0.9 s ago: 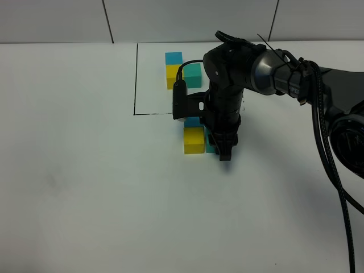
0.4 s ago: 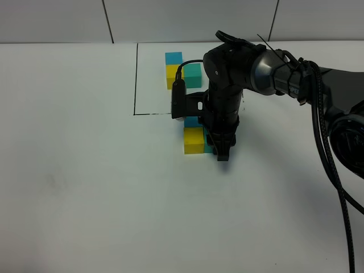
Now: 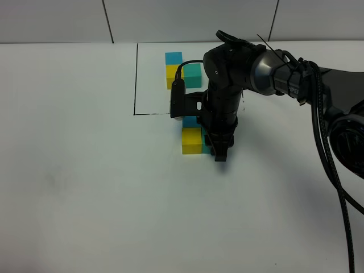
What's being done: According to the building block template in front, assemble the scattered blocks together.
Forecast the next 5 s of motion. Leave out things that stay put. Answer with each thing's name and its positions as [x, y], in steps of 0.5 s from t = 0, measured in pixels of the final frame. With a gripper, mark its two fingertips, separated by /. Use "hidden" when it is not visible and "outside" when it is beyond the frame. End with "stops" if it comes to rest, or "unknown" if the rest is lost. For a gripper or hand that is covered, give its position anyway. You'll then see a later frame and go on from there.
black robot gripper: [216, 152]/[214, 136] [216, 152]/[214, 136] [216, 155]/[214, 135] [218, 143]/[215, 128] [280, 136]/[277, 125] [331, 146]/[328, 137] outside outside outside outside outside

